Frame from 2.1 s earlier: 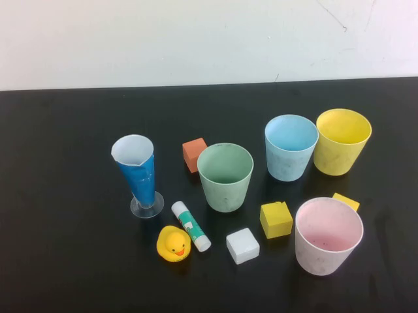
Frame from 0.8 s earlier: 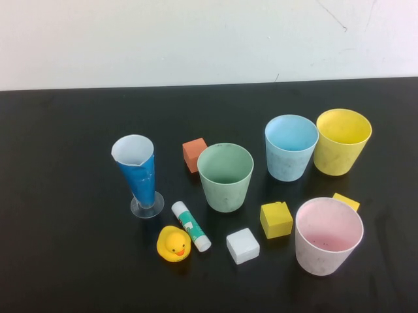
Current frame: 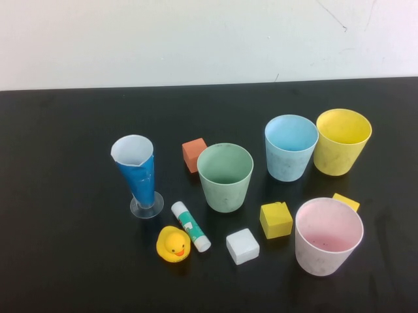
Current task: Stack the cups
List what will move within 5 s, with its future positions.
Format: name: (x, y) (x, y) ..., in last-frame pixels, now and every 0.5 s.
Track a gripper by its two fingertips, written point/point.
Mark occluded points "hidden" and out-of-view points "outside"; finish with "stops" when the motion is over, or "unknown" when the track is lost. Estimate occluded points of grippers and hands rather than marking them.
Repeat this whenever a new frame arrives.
green cup: (225, 177) (225, 177) (225, 177) (225, 177) (227, 175) (229, 171) (246, 165) (309, 165) (326, 217) (329, 230) (331, 231)
robot's left gripper: outside (27, 267)/(27, 267) (88, 201)/(88, 201) (198, 156)/(198, 156) (229, 141)/(246, 151) (214, 153)/(234, 161) (234, 158)/(235, 159) (327, 175)/(328, 176) (322, 208)/(323, 209) (303, 169)/(311, 177) (213, 149)/(213, 149)

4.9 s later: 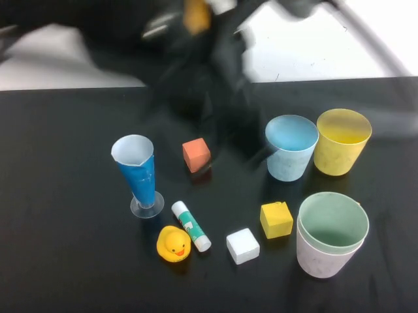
yellow cup: (342, 141) (342, 141) (342, 141) (342, 141) (346, 113) (344, 70) (305, 122) (314, 136) (378, 116) (370, 153) (343, 205)
light blue cup: (291, 147) (291, 147) (291, 147) (291, 147) (291, 147) (291, 147) (292, 148) (309, 145) (368, 126) (362, 163) (338, 214)
robot's left gripper: (242, 124)/(243, 125) (99, 285)/(99, 286) (47, 306)/(47, 306) (45, 304)/(45, 304) (45, 305)/(45, 305) outside outside outside outside (50, 309)/(50, 309) outside
robot's right gripper: outside outside (398, 110)/(398, 110) (341, 119)/(357, 104) (347, 121)/(349, 120) (326, 66)/(328, 65) (300, 122)/(305, 115) (296, 141)/(298, 138) (360, 83)/(364, 78) (351, 178)/(353, 173) (332, 196)/(337, 186)

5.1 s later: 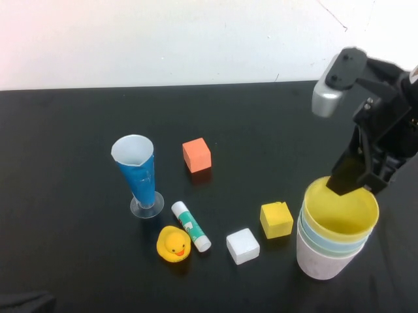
robot's left gripper: (53, 309)/(53, 310) (81, 280)/(81, 280) (85, 284)/(85, 284) (85, 285)/(86, 285) (85, 285)/(86, 285) (85, 285)/(86, 285) (85, 285)/(85, 286) (84, 286)/(84, 286) (84, 302)/(84, 302) (18, 286)/(19, 286) outside
robot's right gripper: (331, 192)/(336, 180) (391, 206)/(395, 196) outside outside outside outside outside stops

